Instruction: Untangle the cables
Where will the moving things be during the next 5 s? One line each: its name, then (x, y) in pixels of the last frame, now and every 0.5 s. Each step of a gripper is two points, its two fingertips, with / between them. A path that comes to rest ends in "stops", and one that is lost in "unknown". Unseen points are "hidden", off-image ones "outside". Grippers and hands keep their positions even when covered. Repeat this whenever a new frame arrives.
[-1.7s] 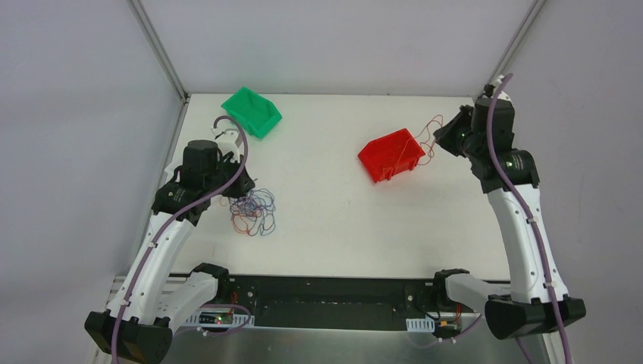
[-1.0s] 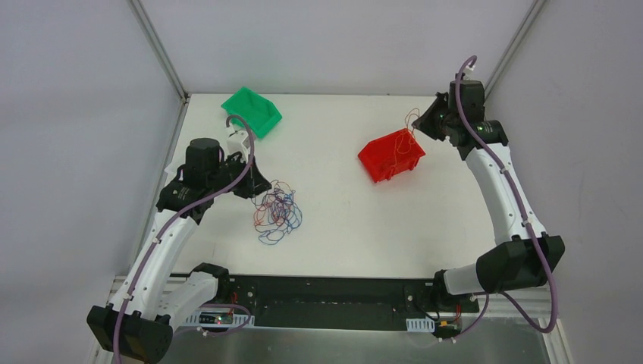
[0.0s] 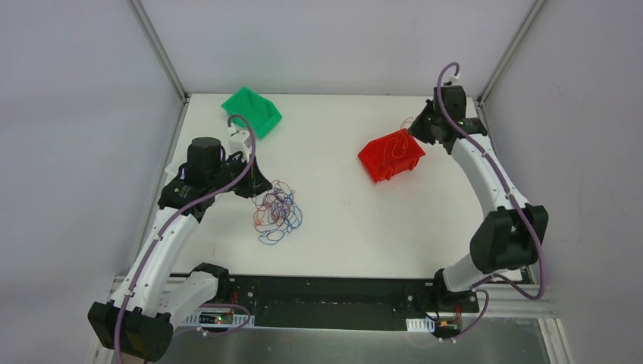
tangled cable bundle: (277, 211) (277, 211) (277, 211) (277, 211) (277, 211) (279, 209) (305, 201) (308, 198) (305, 198) (304, 205) (304, 206)
blue cable: (281, 218) (281, 218) (281, 218) (281, 218) (281, 218) (284, 216) (326, 204) (361, 193) (363, 194) (348, 206) (340, 214)
robot's left gripper: (272, 184)/(272, 184) (272, 184)/(273, 184) (273, 184)/(273, 184) (273, 185)/(274, 185) (273, 184)/(273, 184) (266, 183)/(266, 183) (235, 179)/(235, 179) (227, 183)/(227, 183) (244, 182)/(244, 182) (245, 168)/(273, 164) (245, 137)/(272, 125)
robot's right gripper: (410, 130)/(410, 130) (407, 144)/(408, 145) (395, 133)/(411, 142) (316, 197)/(329, 196) (298, 212)/(305, 211) (309, 205)/(309, 205) (401, 192)/(401, 192) (444, 178)/(444, 178) (453, 176)/(453, 176) (392, 194)/(392, 194) (365, 202)/(365, 202)

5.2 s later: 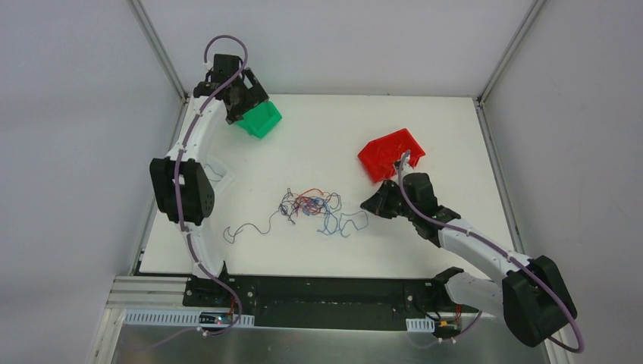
tangled cable bundle: (304, 206) (304, 206) (304, 206) (304, 206) (304, 206) (304, 206) (304, 206) (304, 206) (309, 207) (324, 210) (333, 211)
blue cable: (336, 218) (336, 219) (337, 220) (337, 220) (337, 220) (335, 216) (334, 205) (336, 195) (338, 190) (344, 185) (347, 183)
green bin: (251, 112) (250, 119) (248, 126) (275, 152) stops
robot's left gripper: (243, 116)/(266, 100) (250, 112)/(265, 97) (259, 136)/(274, 122) (291, 156)/(311, 145) (289, 148)/(311, 140) (269, 184)/(293, 179) (237, 174)/(267, 171) (277, 170)/(300, 174) (318, 175)/(336, 191) (330, 178)/(346, 198) (339, 175)/(354, 193)
robot's right gripper: (361, 205)/(362, 205) (357, 202)/(357, 202) (356, 203)/(356, 203) (355, 202)/(365, 205) (342, 211)/(364, 212) (353, 216)/(354, 216) (360, 181)/(360, 181) (360, 159)/(360, 159) (359, 152)/(359, 152) (363, 141)/(363, 141) (364, 139)/(364, 139)

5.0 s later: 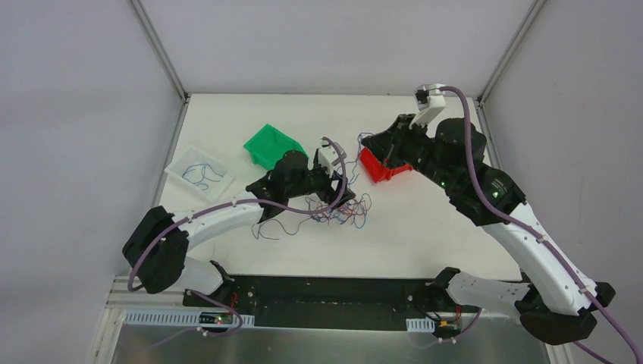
tangled cable bundle: (333, 211) (338, 202) (338, 198) (334, 207) (331, 222) (326, 235) (322, 241) (322, 239) (323, 233) (353, 216) (376, 204)
blue cable: (347, 183) (346, 184) (344, 189) (335, 213) (317, 235) (307, 247) (305, 250) (304, 249) (304, 248) (290, 227) (274, 200)
robot's left gripper: (341, 175)/(355, 193) (350, 184)/(350, 184) (347, 169)/(347, 170) (340, 179)/(340, 180) (331, 200)/(331, 200) (330, 213)/(330, 213) (328, 220)/(328, 220) (329, 217)/(329, 217) (329, 215)/(329, 215) (285, 171)/(285, 171) (260, 159)/(261, 159)
robot's right gripper: (365, 139)/(365, 139) (377, 146)/(377, 146) (346, 206)/(359, 200) (359, 196)/(376, 192) (360, 197)/(379, 192) (348, 209)/(363, 199) (339, 219)/(351, 207) (336, 223)/(344, 209) (328, 230)/(330, 227) (374, 204)/(374, 204) (394, 206)/(394, 206)

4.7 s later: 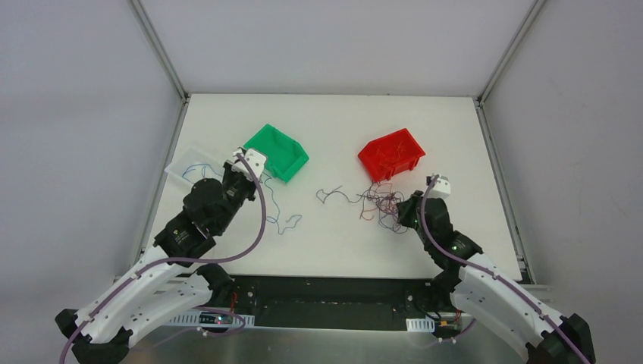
tangled cable bundle: (380, 204) (374, 203) (369, 202) (367, 201) (366, 201) (366, 201) (363, 203) (361, 205) (355, 208) (333, 219) (327, 222)
blue cable: (277, 208) (271, 193) (251, 180) (215, 170) (206, 168) (209, 170) (207, 171) stops
robot's left gripper: (257, 160)/(258, 161) (259, 148)/(259, 148) (207, 112)/(207, 112) (180, 106)/(180, 106) (150, 96)/(150, 96) (168, 120)/(168, 120) (174, 144)/(174, 144) (188, 157)/(188, 157) (176, 146)/(205, 140) (231, 150)/(253, 142) (300, 193)/(321, 197)
robot's right gripper: (399, 204)/(399, 204) (389, 206)/(389, 206) (382, 198)/(382, 198) (380, 191)/(380, 191) (378, 193)/(378, 193) (378, 193)/(378, 193) (378, 191)/(378, 191) (381, 191)/(381, 191) (360, 197)/(360, 197) (341, 202)/(354, 199) (354, 222)/(367, 223)

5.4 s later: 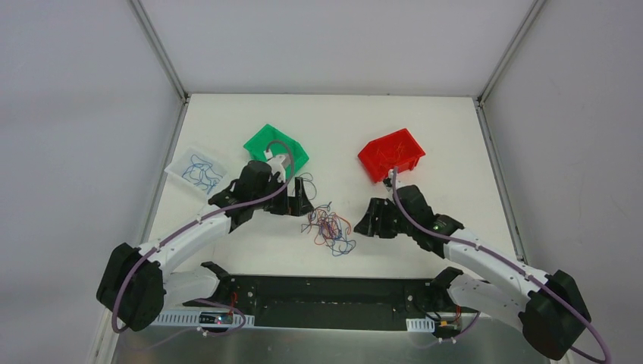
tangled cable bundle: (327, 222) (327, 222) (327, 222) (327, 221) (328, 220) (328, 220) (328, 220) (329, 220) (328, 214) (318, 212) (307, 210)
robot's left gripper: (290, 204)/(313, 207) (292, 205)/(313, 208) (294, 219)/(313, 221) (290, 207)/(307, 207) (290, 203)/(306, 203) (288, 208)/(301, 194) (295, 211)/(302, 199) (302, 202)/(302, 202) (255, 188)/(255, 188) (254, 180)/(255, 180) (267, 177)/(267, 177)
robot's right gripper: (355, 229)/(366, 230) (343, 225)/(353, 226) (333, 222)/(339, 222) (338, 212)/(338, 212) (341, 213)/(341, 213) (342, 215)/(342, 215) (343, 215)/(343, 215) (351, 216)/(351, 216) (401, 211)/(401, 211) (390, 213)/(392, 214) (325, 209)/(340, 203)

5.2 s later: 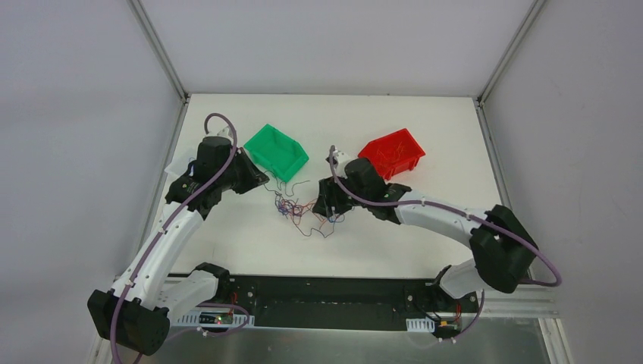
tangled cable bundle: (302, 209) (300, 209) (298, 205) (304, 197) (317, 194) (311, 196) (293, 198) (291, 200) (289, 201) (301, 201) (330, 202)
robot's left gripper: (268, 177)/(268, 177) (269, 178)/(269, 178) (269, 177)/(269, 177) (243, 157)/(243, 157) (223, 162)/(223, 162) (257, 163)/(258, 163) (266, 166)/(266, 166) (268, 164)/(268, 164) (271, 154)/(272, 154) (238, 148)/(238, 148) (207, 153)/(208, 153)
robot's right gripper: (314, 209)/(326, 203) (301, 213)/(311, 208) (292, 204)/(296, 202) (350, 208)/(350, 208) (408, 200)/(408, 200) (387, 199)/(397, 202) (326, 207)/(337, 201) (284, 209)/(292, 201) (277, 201)/(286, 193) (312, 204)/(312, 204) (413, 186)/(413, 186)

